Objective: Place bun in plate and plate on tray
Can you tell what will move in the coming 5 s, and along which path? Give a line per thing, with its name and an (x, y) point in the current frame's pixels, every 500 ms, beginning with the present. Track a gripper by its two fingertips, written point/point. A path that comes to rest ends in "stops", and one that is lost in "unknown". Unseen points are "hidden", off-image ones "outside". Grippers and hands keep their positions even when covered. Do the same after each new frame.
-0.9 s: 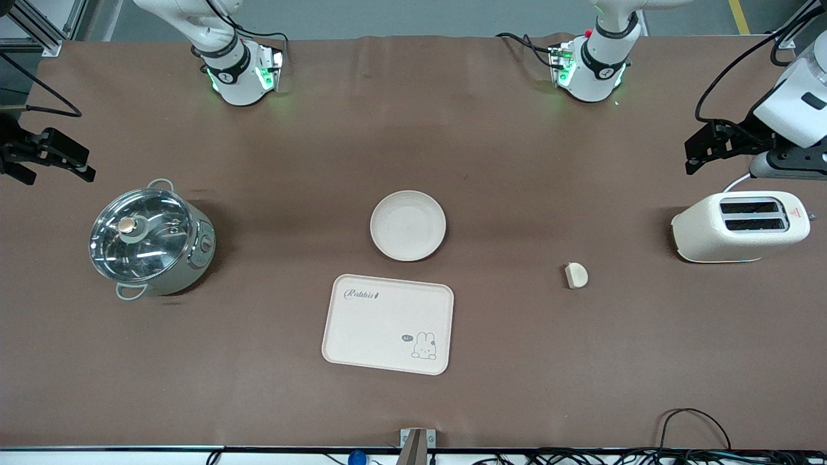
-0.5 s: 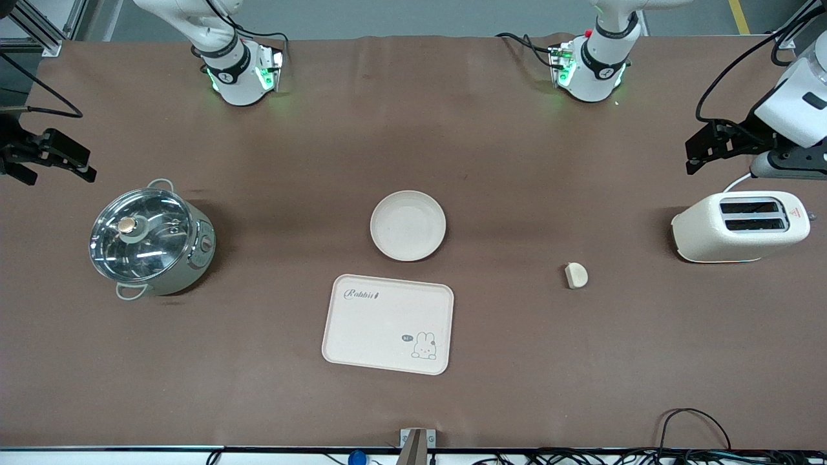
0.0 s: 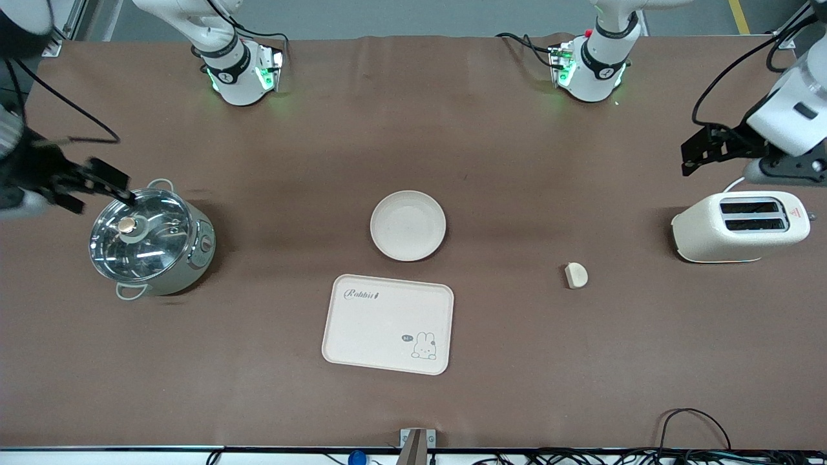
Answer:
small white bun: (576, 275) (576, 275) (576, 275) (576, 275) (576, 275) (508, 256) hidden hidden hidden (426, 222) (424, 229)
robot's left gripper: (686, 172)/(743, 175) (599, 259)/(639, 260) (554, 274)/(588, 276) (560, 272)/(591, 274) (569, 274)/(578, 274) (514, 259)/(517, 259) (433, 228)/(435, 227) (403, 229)/(420, 223) (399, 234)/(429, 224) (489, 261)/(527, 257) (619, 273)/(664, 277)
robot's right gripper: (84, 208)/(132, 202) (212, 266)/(251, 261) (279, 264)/(314, 259) (316, 240)/(349, 235) (344, 228)/(377, 225) (354, 228)/(385, 225) (353, 228)/(385, 225) (353, 228)/(385, 225) (355, 228)/(384, 226) (365, 229)/(378, 228) (373, 230)/(375, 230)

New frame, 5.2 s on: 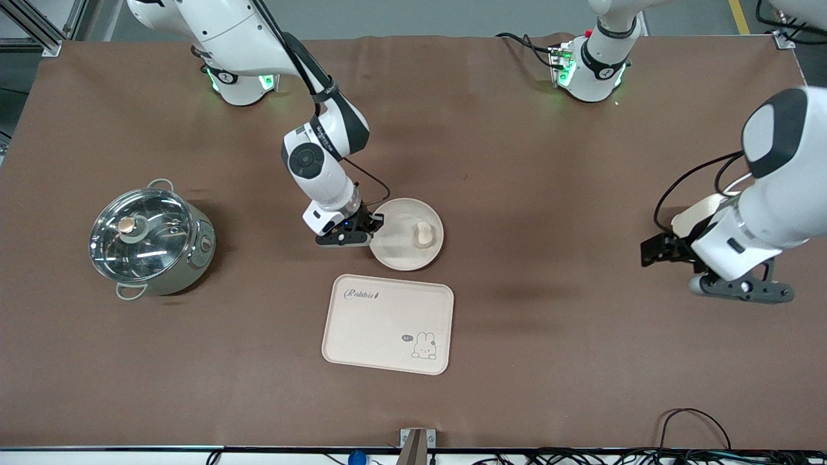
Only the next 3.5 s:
small white bun: (423, 234) (422, 265) (412, 308) (406, 331) stops
round cream plate: (406, 234) (403, 261) (393, 302) (386, 324) stops
robot's left gripper: (644, 263)/(692, 268) (688, 186)/(748, 190) (683, 178)/(740, 183) (691, 181)/(748, 186) stops
robot's right gripper: (369, 235)/(371, 235) (364, 256)/(365, 256) (355, 294)/(357, 294) (350, 315)/(351, 315) (344, 317)/(354, 320) (303, 311)/(334, 316) (213, 300)/(255, 300) (83, 224)/(133, 227)

